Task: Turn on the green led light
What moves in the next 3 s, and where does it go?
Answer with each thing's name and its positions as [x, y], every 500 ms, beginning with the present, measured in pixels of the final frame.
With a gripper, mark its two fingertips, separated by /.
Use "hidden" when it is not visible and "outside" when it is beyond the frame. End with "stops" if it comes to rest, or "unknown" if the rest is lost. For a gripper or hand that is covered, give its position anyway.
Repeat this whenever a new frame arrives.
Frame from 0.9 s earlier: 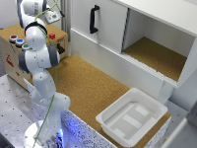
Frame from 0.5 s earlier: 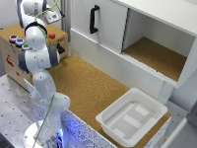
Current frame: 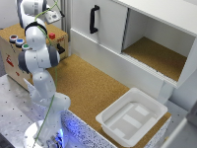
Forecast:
gripper: [44, 25]/[34, 28] [43, 26]/[34, 29] [38, 31]/[26, 32] [29, 33]/[17, 33] [27, 33]/[19, 33] [25, 35]/[25, 35] [25, 38]/[25, 38]

